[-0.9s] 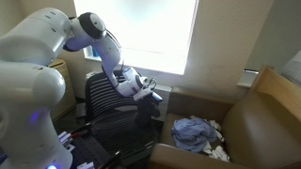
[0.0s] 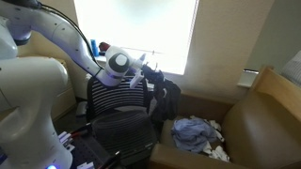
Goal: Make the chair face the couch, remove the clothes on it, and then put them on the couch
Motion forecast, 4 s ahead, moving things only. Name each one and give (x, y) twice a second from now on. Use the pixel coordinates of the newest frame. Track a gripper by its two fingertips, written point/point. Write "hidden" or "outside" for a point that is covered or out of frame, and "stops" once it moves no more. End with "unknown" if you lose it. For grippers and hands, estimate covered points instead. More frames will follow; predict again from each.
dark garment: (166, 100) (188, 106) (184, 103) (192, 109) (200, 115) (196, 125) (200, 134) (207, 143) (206, 149)
gripper: (167, 83)/(166, 84) (186, 80)/(185, 81) (189, 86)/(189, 86) (216, 97)/(215, 97) (208, 100)/(207, 99) (201, 109)/(200, 109) (210, 115)/(209, 115) (215, 116)/(210, 113) unknown

